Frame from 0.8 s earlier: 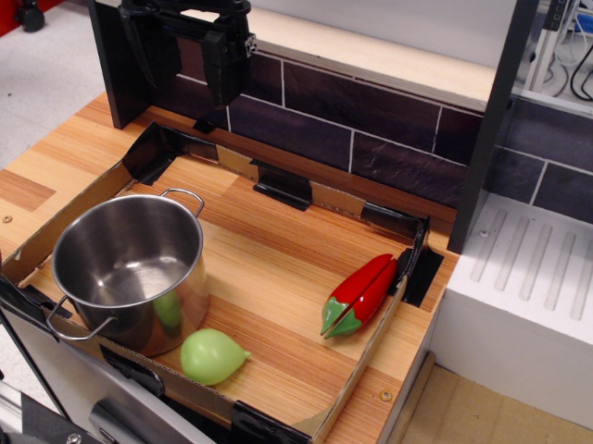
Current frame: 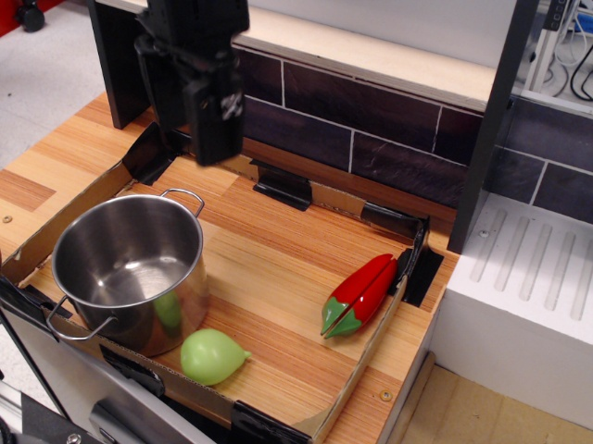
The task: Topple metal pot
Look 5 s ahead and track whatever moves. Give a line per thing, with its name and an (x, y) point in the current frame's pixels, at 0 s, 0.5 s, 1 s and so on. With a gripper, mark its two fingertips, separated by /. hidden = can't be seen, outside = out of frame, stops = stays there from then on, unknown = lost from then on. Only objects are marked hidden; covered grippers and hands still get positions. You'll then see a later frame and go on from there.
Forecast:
stainless steel pot: (132, 273) (132, 273) (132, 273) (132, 273) (134, 266) (137, 257) (148, 234) (185, 208) (204, 202) (167, 199) (147, 189)
black robot gripper: (172, 128)/(219, 163) (152, 228)/(158, 277) (148, 275)/(137, 331) (145, 301)/(130, 357) (144, 283)/(133, 323) (143, 255)/(139, 277) (147, 211)/(146, 220) (167, 175)/(166, 182) (172, 165)/(171, 173) (133, 161)/(131, 169) (112, 152)/(109, 159)

